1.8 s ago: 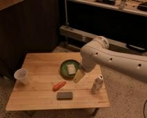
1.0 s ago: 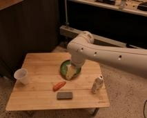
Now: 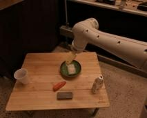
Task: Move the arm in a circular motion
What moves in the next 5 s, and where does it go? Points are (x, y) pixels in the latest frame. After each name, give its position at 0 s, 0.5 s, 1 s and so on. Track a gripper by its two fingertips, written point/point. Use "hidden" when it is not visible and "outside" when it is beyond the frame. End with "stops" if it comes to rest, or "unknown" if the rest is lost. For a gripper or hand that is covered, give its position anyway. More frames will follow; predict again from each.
robot's right gripper: (68, 61)/(79, 47) (67, 52)/(77, 40) (75, 51)/(88, 42) (90, 55)/(105, 49) (102, 61)/(120, 56) (101, 74)/(119, 66) (93, 88)/(106, 72) (84, 92)/(98, 74) (66, 93)/(79, 74) (55, 88)/(68, 67) (55, 86)/(68, 66)

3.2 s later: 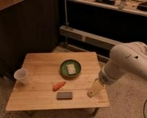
robot's right gripper: (91, 92)/(105, 75) (76, 92)/(90, 73) (62, 92)/(75, 72) (53, 87)/(66, 67) (56, 84)/(68, 64) (57, 82)/(68, 63) (59, 79)/(69, 60) (61, 78)/(70, 60) (63, 79)/(71, 60) (61, 78)/(69, 60) (56, 74)/(63, 56)

